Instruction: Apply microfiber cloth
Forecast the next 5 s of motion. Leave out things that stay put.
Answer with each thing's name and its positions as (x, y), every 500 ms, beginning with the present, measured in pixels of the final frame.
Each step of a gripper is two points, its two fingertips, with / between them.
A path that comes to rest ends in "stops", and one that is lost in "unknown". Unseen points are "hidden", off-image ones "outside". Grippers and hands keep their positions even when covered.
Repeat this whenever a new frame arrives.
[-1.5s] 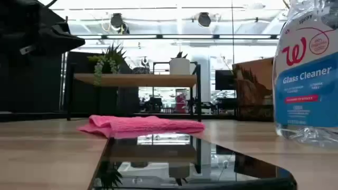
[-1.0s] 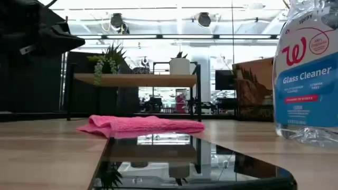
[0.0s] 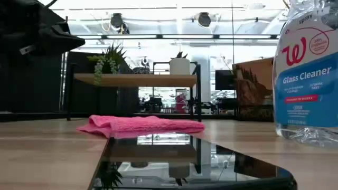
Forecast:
black smartphone: (182, 165) (182, 165) (182, 165) (182, 165) (182, 165) (182, 165) (182, 165) (182, 165) (182, 165) (196, 161) (211, 142)
left gripper: (84, 41)/(83, 43) (84, 41)/(83, 43) (84, 41)/(83, 43) (85, 41)/(84, 42) (87, 38)/(86, 40) (93, 34)/(91, 36) (99, 39)/(95, 41) (102, 72)/(94, 69) (130, 116)/(117, 107) (164, 139)/(145, 126) (188, 132)/(163, 123)

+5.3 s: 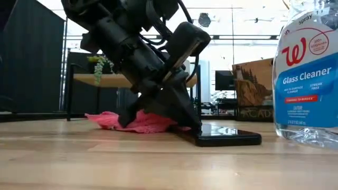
black smartphone: (217, 135) (184, 134) (184, 134) (183, 133) (183, 133) (183, 133) (183, 133) (183, 133) (183, 133) (188, 133) (195, 133)
pink microfiber cloth: (139, 122) (139, 117) (139, 122) (126, 119) (91, 121) stops
glass cleaner spray bottle: (309, 73) (309, 73) (309, 73) (309, 73) (309, 73) (309, 73) (309, 73) (313, 72) (317, 72) (321, 71) (324, 71)
left gripper: (199, 130)/(170, 122) (167, 97)/(152, 91) (171, 96)/(157, 90) (149, 126)/(140, 120) (114, 88)/(110, 85) (137, 100)/(128, 106) (161, 112)/(146, 127) (166, 114)/(151, 131) (168, 114)/(152, 130) (172, 115)/(156, 131) (177, 116)/(161, 131)
right gripper: outside outside outside (278, 24)/(279, 26) (258, 16)/(259, 18) (254, 50)/(253, 50) (249, 85)/(246, 82) (241, 106)/(235, 104) (232, 123)/(222, 122) (221, 127)/(212, 126) (209, 128)/(203, 125)

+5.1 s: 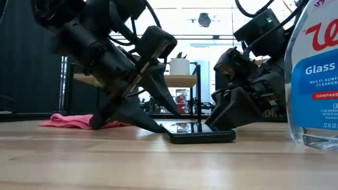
black smartphone: (198, 133) (197, 133) (195, 125) (198, 132) (193, 126) (188, 120) (193, 114) (190, 102) (184, 88) (185, 82) (185, 82)
glass cleaner spray bottle: (324, 71) (324, 71) (324, 71) (326, 71) (326, 71) (326, 71) (326, 71) (330, 71) (335, 72) (336, 73) (330, 72)
left gripper: (180, 116)/(164, 131) (180, 116)/(164, 131) (179, 116)/(162, 131) (177, 117)/(159, 131) (187, 111)/(168, 128) (197, 105)/(177, 126) (199, 103)/(184, 115) (198, 97)/(190, 101) (193, 86)/(188, 89) (191, 81)/(187, 83) (192, 80)/(188, 83)
right gripper: (211, 128)/(204, 125) (211, 128)/(204, 125) (209, 114)/(204, 112) (215, 130)/(209, 126) (211, 129)/(205, 124) (206, 128)/(200, 123) (210, 122)/(206, 114) (227, 97)/(224, 90) (271, 65)/(268, 59) outside outside

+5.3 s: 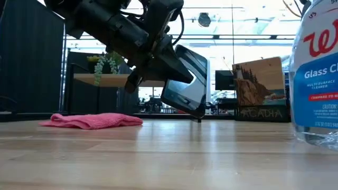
black smartphone: (186, 82) (194, 68) (208, 51) (213, 43) (215, 40) (218, 37) (222, 32) (228, 30) (251, 17) (256, 15) (262, 14)
left gripper: (192, 80)/(188, 83) (201, 66)/(197, 69) (213, 50)/(209, 53) (219, 42)/(214, 45) (221, 38)/(217, 42) (223, 35)/(219, 39) (226, 30)/(222, 33) (232, 29)/(228, 33) (254, 17)/(249, 21) (260, 14)/(255, 18) (266, 11)/(261, 15)

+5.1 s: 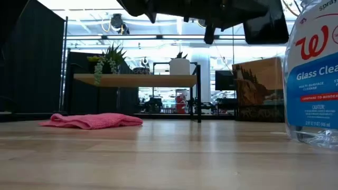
black smartphone: (263, 13) (244, 19) (235, 16) (235, 17) (235, 17) (215, 21) (180, 54) (159, 94) (166, 118) (180, 137) (180, 137)
glass cleaner spray bottle: (319, 73) (335, 74) (330, 73) (325, 74) (321, 74) (330, 73) (335, 73) stops
left gripper: (267, 11)/(262, 14) (249, 21)/(245, 22) (240, 18)/(236, 20) (240, 18)/(236, 21) (240, 19)/(236, 21) (217, 23)/(213, 24) (185, 53)/(180, 55) (170, 91)/(163, 94) (176, 107)/(165, 113) (181, 107)/(166, 119) (151, 111)/(145, 111)

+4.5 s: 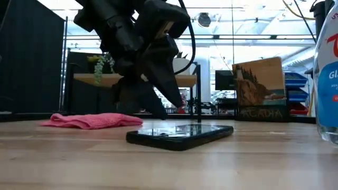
black smartphone: (180, 137) (180, 137) (180, 137) (182, 137) (183, 137) (192, 135) (202, 134) stops
pink microfiber cloth: (91, 121) (91, 121) (91, 121) (91, 121) (91, 121) (91, 121) (91, 121) (91, 121) (92, 121) (123, 103) (173, 73)
left gripper: (181, 107)/(166, 119) (151, 111)/(145, 111) (148, 116)/(143, 118) (152, 123)/(144, 125) (155, 130)/(145, 132) (140, 96)/(132, 98) (125, 62)/(120, 65) (107, 50)/(103, 52) (104, 50)/(100, 53) (108, 51)/(104, 54) (114, 50)/(110, 52)
right gripper: outside outside (226, 20)/(222, 18) (231, 78)/(225, 76) (236, 137)/(228, 134) (214, 109)/(208, 105) (192, 81)/(188, 76) (141, 88)/(128, 82) (116, 111)/(103, 107) (139, 97)/(132, 94) (185, 60)/(182, 57)

